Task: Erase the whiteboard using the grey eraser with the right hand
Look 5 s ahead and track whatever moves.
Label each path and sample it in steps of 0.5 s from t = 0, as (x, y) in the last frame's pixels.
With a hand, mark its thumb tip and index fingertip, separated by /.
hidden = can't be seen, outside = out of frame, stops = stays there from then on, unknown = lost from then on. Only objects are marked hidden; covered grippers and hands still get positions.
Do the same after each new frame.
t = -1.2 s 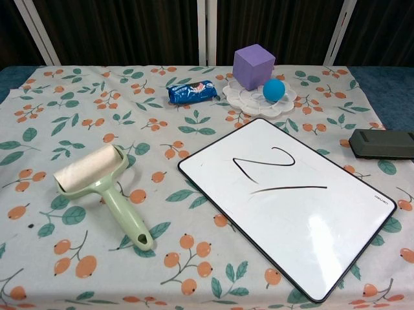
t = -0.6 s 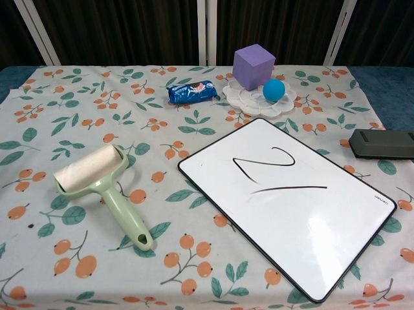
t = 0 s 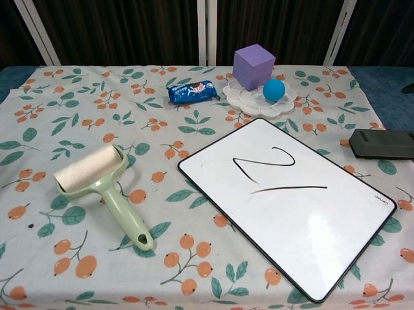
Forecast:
grey eraser: (385, 144) (385, 144) (386, 145) (386, 145) (386, 143) (373, 133) (335, 144) (309, 183) (285, 181) (261, 164) (249, 147)
right robot hand: (413, 132)/(402, 91) (382, 151)/(367, 116) (380, 155)/(370, 131) (379, 153)/(369, 132) (378, 151)/(370, 130) (367, 141)/(358, 119) (335, 156)/(316, 130) (310, 198)/(288, 172) (284, 194)/(265, 170) (261, 176)/(244, 153) (247, 158)/(233, 136)

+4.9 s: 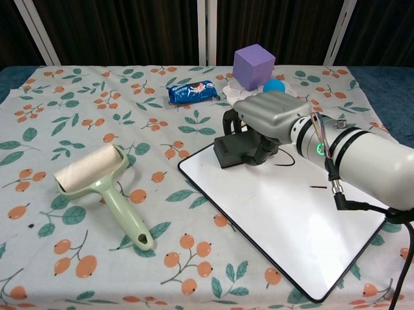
grey eraser: (244, 148) (279, 143) (304, 167) (323, 189) (314, 179) (277, 147) (265, 143) (261, 152) (327, 181) (375, 121) (402, 113)
right robot hand: (243, 159)/(228, 136) (278, 154)/(263, 132) (302, 180)/(284, 155) (322, 205)/(300, 178) (312, 195)/(292, 168) (276, 159)/(261, 136) (264, 156)/(248, 132) (261, 165)/(244, 142) (327, 196)/(304, 171) (373, 136)/(354, 108) (400, 127)/(385, 100)

